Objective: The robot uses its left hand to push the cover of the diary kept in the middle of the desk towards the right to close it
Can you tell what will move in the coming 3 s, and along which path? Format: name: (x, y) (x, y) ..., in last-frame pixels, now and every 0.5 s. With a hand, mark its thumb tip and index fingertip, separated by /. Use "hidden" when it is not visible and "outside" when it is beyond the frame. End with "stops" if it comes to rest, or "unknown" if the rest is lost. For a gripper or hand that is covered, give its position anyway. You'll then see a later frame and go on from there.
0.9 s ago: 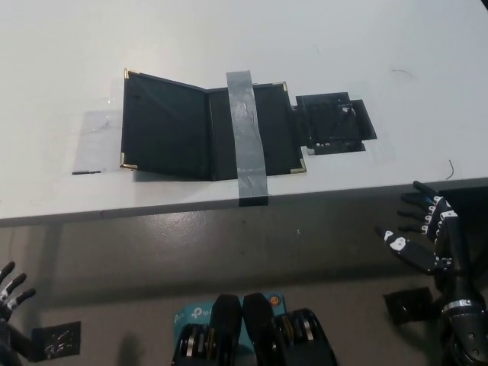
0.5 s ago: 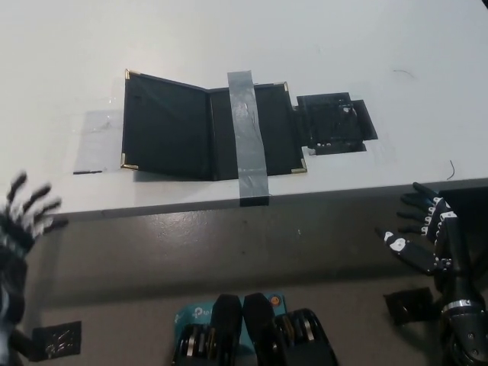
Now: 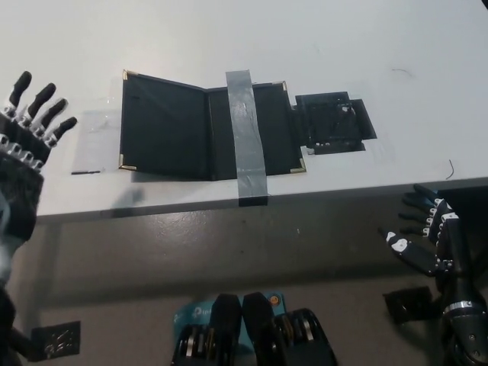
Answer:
black diary with gold corners: (211, 129) (211, 129) (213, 128) (224, 127) (245, 128) (256, 129) (253, 128)
left robot hand: (0, 95)/(27, 73) (11, 120)/(61, 123) (46, 131)/(85, 141) (105, 117)/(138, 126) (216, 130)/(227, 122) (301, 147)/(279, 135) (327, 177)/(294, 137)

